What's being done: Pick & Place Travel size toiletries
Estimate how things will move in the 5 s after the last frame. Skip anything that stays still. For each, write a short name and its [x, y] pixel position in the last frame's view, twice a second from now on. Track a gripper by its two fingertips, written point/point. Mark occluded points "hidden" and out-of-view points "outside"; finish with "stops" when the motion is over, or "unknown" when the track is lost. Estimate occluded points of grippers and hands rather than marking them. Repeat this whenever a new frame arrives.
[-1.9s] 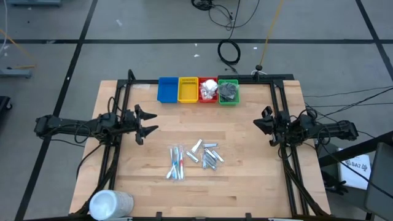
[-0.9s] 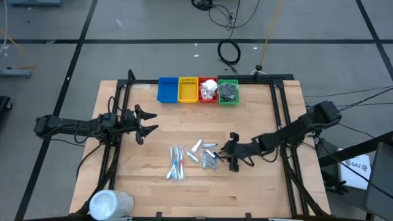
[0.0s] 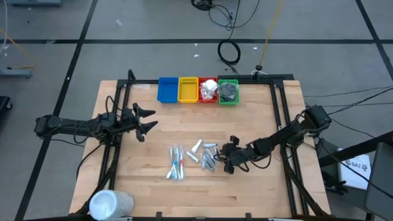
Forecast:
small silver toothpaste tube: [217, 154] [220, 152] [221, 151] [221, 151] [221, 151] [218, 142] [216, 131] [216, 127] [216, 126] stops
robot's left gripper: [157, 112]/[159, 122] [157, 112]/[159, 122] [157, 112]/[159, 122] [157, 112]/[159, 122] [158, 113]/[159, 122] [166, 117]/[167, 125] [189, 119]/[192, 128] [213, 123]/[217, 129] [216, 124]/[219, 131] [217, 126]/[218, 128] [218, 125]/[218, 126]
robot's right gripper: [221, 155]/[222, 150] [219, 152]/[221, 147] [222, 151]/[224, 146] [222, 152]/[224, 147] [222, 151]/[223, 149] [215, 144]/[215, 143] [215, 132]/[216, 130] [217, 127]/[218, 125] [218, 125]/[218, 124] [217, 125]/[218, 124] [216, 128]/[219, 123]

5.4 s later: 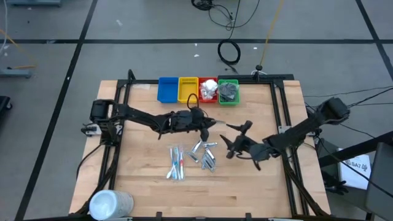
small silver toothpaste tube: [219, 122] [190, 100] hidden hidden hidden hidden hidden [185, 93] stops
robot's left gripper: [215, 120]/[216, 121] [188, 95]/[189, 96] [186, 85]/[187, 86] [185, 85]/[187, 85] [181, 83]/[188, 85] [196, 91]/[201, 98] [183, 111]/[186, 119] [181, 114]/[183, 122] stops
robot's right gripper: [220, 134]/[226, 124] [232, 140]/[235, 130] [236, 137]/[239, 128] [236, 137]/[239, 128] [236, 137]/[239, 128] [235, 138]/[238, 129] [233, 140]/[235, 131] [216, 150]/[216, 141] [212, 149]/[211, 141] [212, 148]/[212, 143] [212, 144]/[212, 143]

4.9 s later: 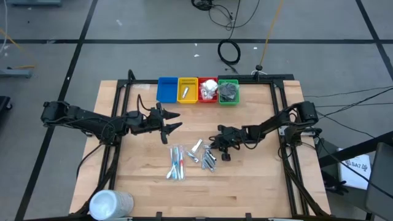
small silver toothpaste tube: [211, 146] [214, 130] [213, 126] [212, 123] [212, 121] [212, 121] [211, 120] hidden hidden hidden hidden
robot's left gripper: [181, 115]/[183, 123] [182, 115]/[184, 122] [190, 116]/[193, 122] [207, 118]/[210, 123] [210, 119]/[213, 124] [211, 120]/[212, 121] [211, 119]/[212, 120] [210, 114]/[211, 115] [193, 98]/[194, 98] [185, 86]/[186, 87] [186, 89]/[187, 90]
robot's right gripper: [212, 146]/[212, 144] [214, 130]/[215, 129] [214, 122]/[215, 120] [214, 121]/[215, 120] [214, 121]/[215, 120] [214, 121]/[215, 120] [214, 125]/[217, 119] [223, 127]/[227, 116] [233, 130]/[237, 120] stops

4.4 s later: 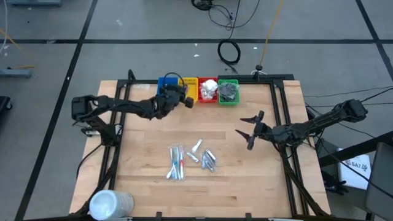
robot's left gripper: [185, 87]/[186, 88] [186, 89]/[187, 89] [185, 90]/[188, 91] [187, 90]/[190, 91] [185, 89]/[192, 91] [188, 83]/[196, 89] [195, 110]/[198, 121] [197, 125]/[198, 138] [196, 118]/[197, 130] stops
robot's right gripper: [236, 129]/[239, 119] [236, 129]/[240, 119] [236, 129]/[240, 119] [236, 129]/[240, 119] [236, 129]/[240, 119] [236, 129]/[240, 119] [235, 131]/[238, 121] [225, 150]/[226, 139] [211, 158]/[213, 148] [216, 153]/[218, 143] [214, 156]/[215, 146]

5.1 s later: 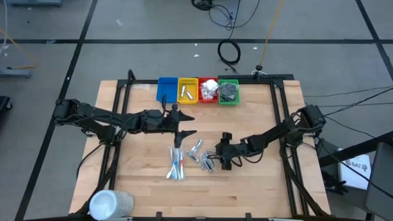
small silver toothpaste tube: [212, 155] [214, 149] [216, 144] [216, 134] [216, 129] [216, 130] [216, 130] [216, 129] [209, 121] [199, 109] hidden
robot's left gripper: [195, 119]/[197, 130] [195, 119]/[197, 130] [196, 119]/[197, 131] [204, 122]/[205, 134] [214, 119]/[216, 131] [219, 121]/[220, 134] [220, 128]/[220, 133] [219, 129]/[219, 129] [214, 121]/[214, 122] [199, 106]/[200, 107] [190, 93]/[191, 93]
robot's right gripper: [214, 155]/[215, 146] [216, 153]/[216, 152] [214, 147]/[214, 147] [215, 133]/[215, 132] [218, 129]/[218, 128] [218, 130]/[218, 129] [218, 130]/[218, 129] [217, 133]/[217, 129] [226, 132]/[229, 121] [239, 132]/[242, 122] [242, 135]/[244, 126]

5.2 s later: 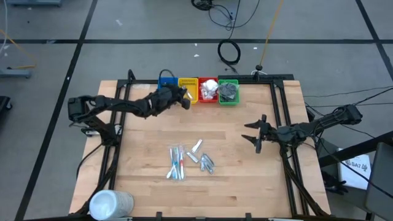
robot's left gripper: [186, 88]/[187, 88] [187, 83]/[188, 83] [188, 88]/[189, 88] [188, 88]/[189, 89] [186, 87]/[192, 90] [186, 81]/[193, 86] [192, 108]/[194, 118] [176, 120]/[175, 130] stops
robot's right gripper: [242, 135]/[244, 126] [241, 135]/[244, 126] [241, 135]/[244, 126] [241, 135]/[244, 126] [241, 135]/[244, 126] [241, 135]/[244, 126] [241, 135]/[244, 126] [241, 136]/[242, 127] [225, 152]/[225, 142] [211, 162]/[212, 152] [212, 160]/[213, 151]

